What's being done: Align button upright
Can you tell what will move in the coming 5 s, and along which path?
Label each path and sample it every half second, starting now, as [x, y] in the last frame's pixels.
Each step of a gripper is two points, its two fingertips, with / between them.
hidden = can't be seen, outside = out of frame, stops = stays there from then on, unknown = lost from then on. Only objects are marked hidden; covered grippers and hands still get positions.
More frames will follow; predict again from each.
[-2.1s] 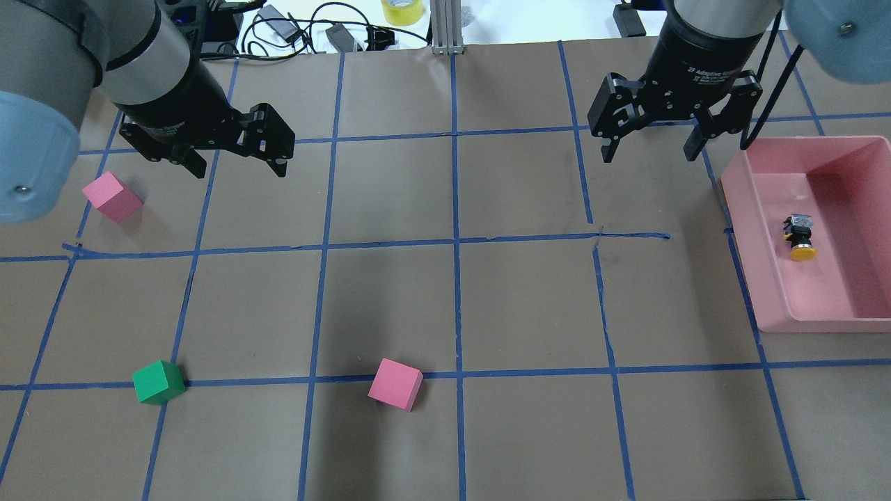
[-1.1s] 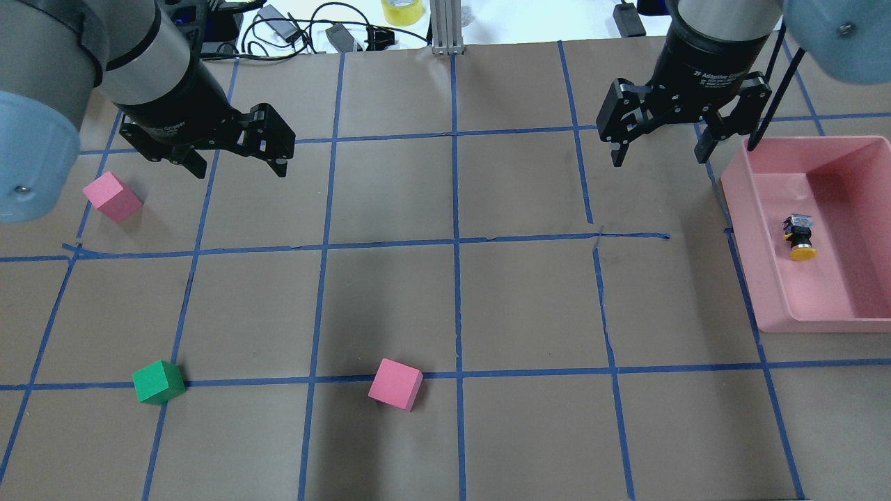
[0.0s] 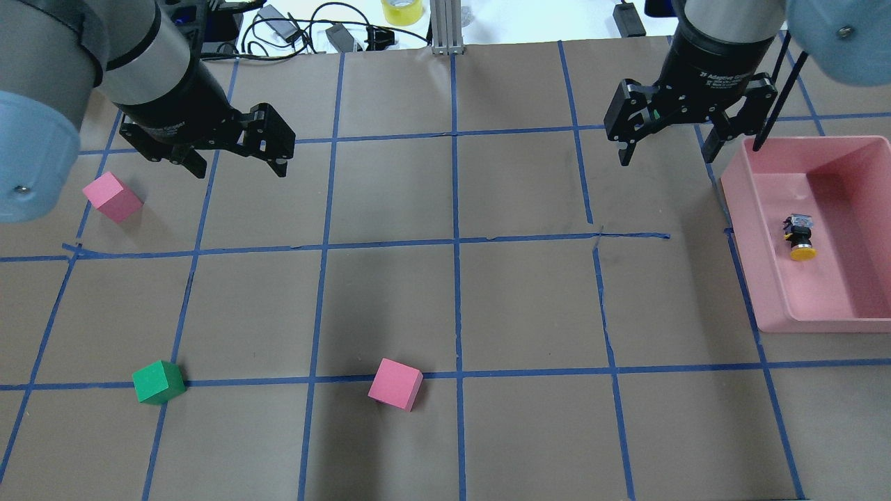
yellow-capped black push button: [799, 237] [799, 237] [799, 237] [799, 237] [799, 237] [800, 237] [801, 237] [802, 236] [815, 216] [832, 173] [764, 125]
robot's right gripper: [645, 157]/[721, 157] [725, 148]/[796, 150] [791, 164]/[859, 162] [803, 194]/[865, 194] [789, 216]/[846, 220] [778, 229]/[833, 233] [774, 236]/[826, 240] [779, 243]/[810, 246] [796, 227]/[820, 229] [826, 182]/[854, 183] [747, 130]/[774, 128]

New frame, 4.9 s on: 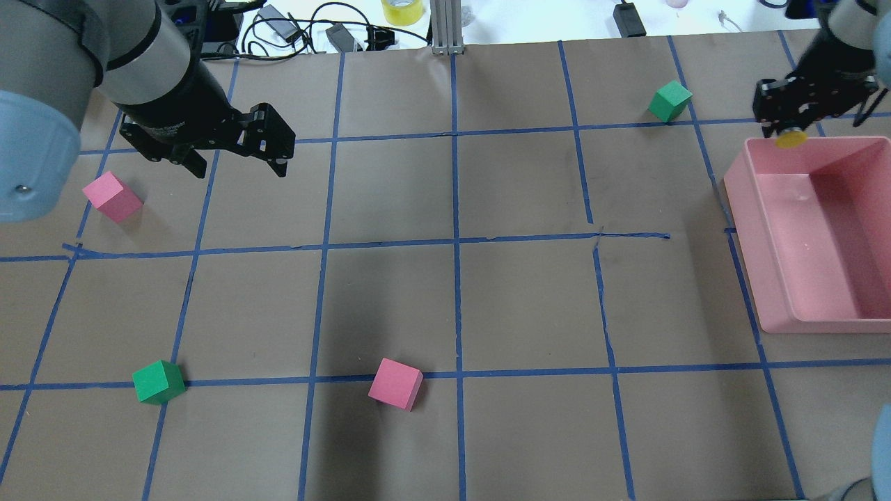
yellow-capped black push button: [788, 124] [606, 134] [490, 157] [467, 173] [444, 189] [442, 193] stops
robot's left gripper: [207, 171]/[281, 169] [208, 171]/[282, 169] [208, 171]/[282, 169] [207, 171]/[282, 169] [207, 171]/[282, 169] [207, 171]/[282, 169] [207, 171]/[281, 169] [208, 171]/[282, 169] [210, 174]/[284, 172] [226, 188]/[296, 185] [289, 206]/[351, 197]
robot's right gripper: [768, 133]/[796, 132] [581, 141]/[605, 141] [478, 162]/[500, 163] [437, 176]/[457, 178] [430, 196]/[450, 196] [436, 206]/[455, 205] [433, 204]/[452, 202] [424, 194]/[463, 191] [456, 177]/[509, 169] [563, 157]/[627, 152] [621, 149]/[695, 142]

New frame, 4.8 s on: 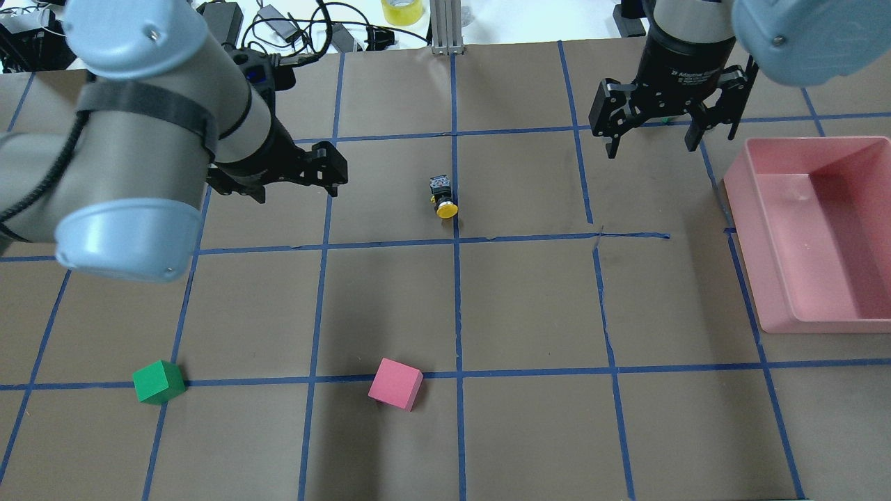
robot's left gripper: [263, 195]/[329, 189] [322, 218]/[379, 209] [378, 231]/[430, 223] [408, 234]/[456, 228] [418, 216]/[462, 211] [418, 211]/[461, 204] [424, 209]/[459, 202] [432, 207]/[453, 202] [432, 197]/[454, 193] [417, 196]/[440, 192] [419, 213]/[441, 206]

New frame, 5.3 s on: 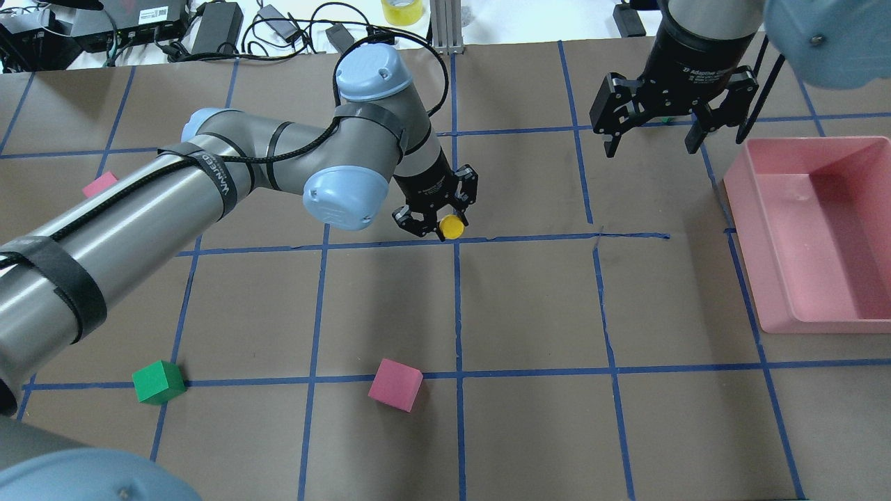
robot's left gripper: [438, 234]/[458, 221] [447, 241]/[462, 223] [457, 238]/[471, 220] [456, 238]/[470, 221] [452, 242]/[467, 224] [430, 240]/[464, 204] [362, 214]/[409, 188] [273, 193]/[335, 186] [245, 144]/[310, 153] [230, 132]/[298, 144] [206, 156]/[280, 161]

